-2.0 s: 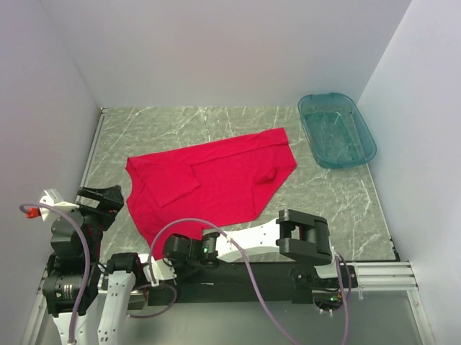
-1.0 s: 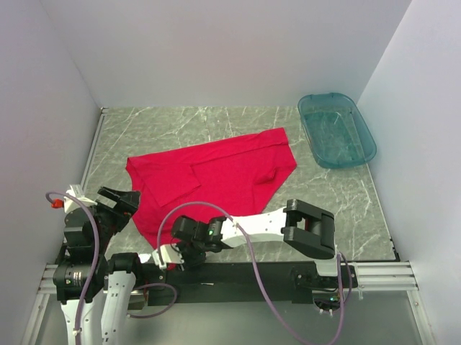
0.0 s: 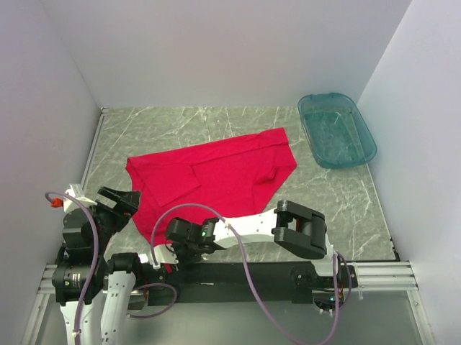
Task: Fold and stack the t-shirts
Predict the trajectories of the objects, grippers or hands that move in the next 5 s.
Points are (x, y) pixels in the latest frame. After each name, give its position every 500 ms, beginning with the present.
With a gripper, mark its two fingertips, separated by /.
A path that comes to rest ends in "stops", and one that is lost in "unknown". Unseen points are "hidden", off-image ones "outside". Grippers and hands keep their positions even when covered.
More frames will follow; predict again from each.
robot's left gripper: (123, 208)/(138, 191) (126, 209)/(140, 193) (149, 219)/(160, 206) (161, 220)/(170, 210) (163, 218)/(169, 207) (164, 215)/(169, 205) (166, 213)/(169, 206) (166, 212)/(169, 206) (168, 209)/(168, 209) stops
robot's right gripper: (185, 262)/(183, 257) (187, 245)/(187, 245) (191, 232)/(191, 232) (185, 210)/(185, 210) (186, 208)/(186, 208) (185, 209)/(185, 209) (184, 210)/(184, 210) (184, 210)/(184, 210) (184, 211)/(184, 208) (245, 176)/(247, 166) (271, 176)/(272, 166)

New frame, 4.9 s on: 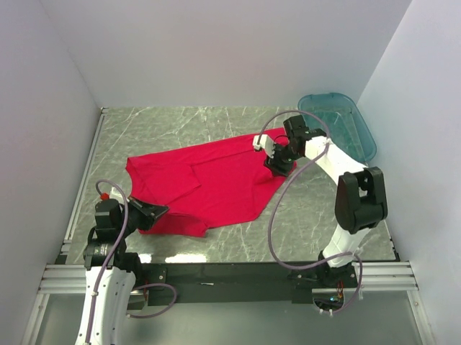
red t-shirt: (208, 183) (208, 183) (208, 183) (208, 182) (208, 182) (208, 182) (208, 182) (208, 182) (209, 181) (211, 178) (213, 174)
robot's left gripper: (167, 207)/(167, 207) (167, 208)/(167, 208) (167, 208)/(167, 208) (164, 202)/(164, 202) (164, 202)/(164, 202) (164, 202)/(164, 202) (164, 202)/(164, 202) (164, 202)/(164, 202) (163, 202)/(163, 202) (152, 181)/(152, 181) (145, 172)/(145, 172)
robot's right gripper: (273, 176)/(274, 166) (267, 180)/(267, 171) (263, 174)/(263, 172) (263, 178)/(263, 174) (263, 175)/(263, 170) (254, 170)/(256, 164) (252, 175)/(253, 168) (252, 172)/(252, 172) (259, 168)/(259, 168) (267, 167)/(267, 167) (284, 165)/(284, 165)

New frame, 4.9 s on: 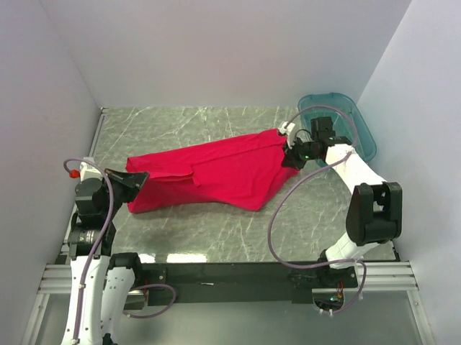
robot's left gripper: (146, 172)/(146, 172) (143, 173)/(143, 173) (148, 183)/(148, 183) (155, 194)/(155, 194) (156, 193)/(156, 193) (155, 185)/(155, 185) (154, 178)/(154, 178) (151, 170)/(151, 170) (149, 168)/(149, 168) stops
robot's right gripper: (282, 164)/(282, 164) (295, 175)/(295, 175) (306, 183)/(306, 183) (305, 196)/(305, 196) (304, 193)/(304, 193) (302, 188)/(302, 188) (299, 178)/(299, 178) (298, 173)/(298, 173) (298, 173)/(298, 173) (295, 169)/(295, 169) (294, 166)/(294, 166)

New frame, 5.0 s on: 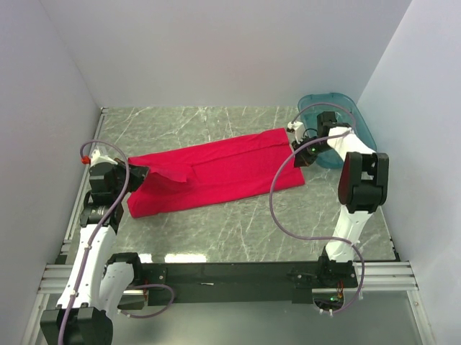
robot's left gripper: (146, 168)/(146, 168) (145, 168)/(145, 168) (144, 167)/(144, 167) (144, 167)/(144, 167) (142, 166)/(142, 166) (141, 167)/(141, 167) (141, 168)/(141, 168) (141, 167)/(141, 167) (141, 166)/(141, 166) (143, 165)/(143, 165) (140, 161)/(141, 160)
robot's right gripper: (294, 166)/(294, 166) (292, 163)/(292, 163) (290, 158)/(290, 158) (289, 156)/(289, 156) (287, 156)/(287, 156) (286, 152)/(286, 152) (287, 152)/(287, 152) (288, 152)/(288, 152) (288, 152)/(288, 152) (283, 155)/(288, 150) (280, 151)/(285, 146)

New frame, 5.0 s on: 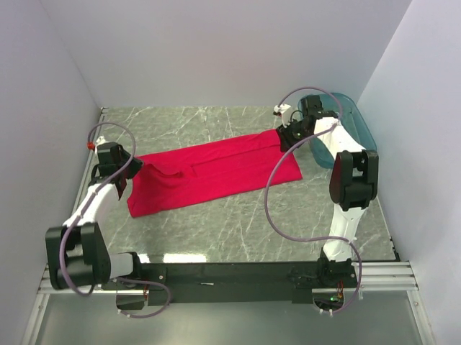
robot's left gripper: (141, 162)/(141, 161) (123, 145)/(135, 129) (152, 171)/(160, 160) (157, 168)/(162, 159) (157, 170)/(161, 160) (161, 166)/(162, 165) (162, 163)/(162, 163) (164, 156)/(166, 154) (162, 138)/(167, 132) (153, 164)/(158, 158) (136, 206)/(141, 191)
robot's right gripper: (280, 151)/(285, 146) (279, 158)/(284, 153) (269, 162)/(272, 157) (268, 164)/(272, 159) (269, 165)/(273, 160) (269, 165)/(273, 160) (270, 164)/(274, 159) (270, 164)/(274, 159) (270, 164)/(274, 159) (270, 165)/(273, 160) (263, 168)/(266, 162)

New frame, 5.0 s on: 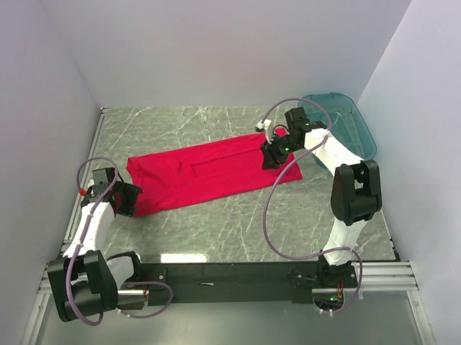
red t-shirt: (213, 172) (213, 172) (198, 172) (198, 172) (198, 172) (198, 172) (198, 170) (204, 160) stops
robot's left gripper: (137, 207)/(141, 193) (145, 211)/(147, 206) (118, 192)/(119, 189) (107, 158)/(115, 144) (156, 157)/(160, 150) (158, 156)/(162, 148) (158, 151)/(161, 146) (174, 133)/(176, 131) (173, 114)/(178, 106) (109, 128)/(118, 114) (124, 185)/(136, 168)
robot's right gripper: (262, 168)/(265, 162) (261, 169)/(263, 163) (260, 169)/(263, 163) (252, 169)/(255, 162) (241, 170)/(245, 164) (243, 170)/(246, 164) (244, 168)/(247, 161) (247, 171)/(249, 164) (237, 200)/(239, 190) (239, 199)/(240, 192) (239, 201)/(239, 201)

